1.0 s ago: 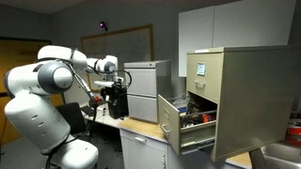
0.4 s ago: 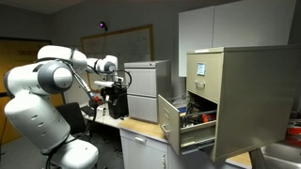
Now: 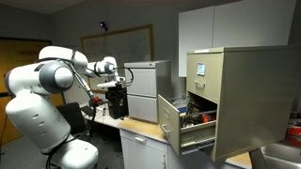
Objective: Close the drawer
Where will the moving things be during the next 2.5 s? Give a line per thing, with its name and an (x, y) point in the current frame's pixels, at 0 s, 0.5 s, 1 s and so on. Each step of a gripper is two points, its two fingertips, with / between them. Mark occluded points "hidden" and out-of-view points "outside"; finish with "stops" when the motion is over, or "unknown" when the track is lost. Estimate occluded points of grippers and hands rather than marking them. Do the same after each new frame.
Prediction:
beige filing cabinet drawer: (188, 123) (188, 123) (189, 123) (191, 123) (193, 122) (201, 120)
black robot gripper: (119, 105)/(113, 104) (126, 112)/(122, 111) (138, 114)/(135, 113) (153, 114)/(150, 112) (167, 114)/(166, 112) (177, 109)/(175, 108)

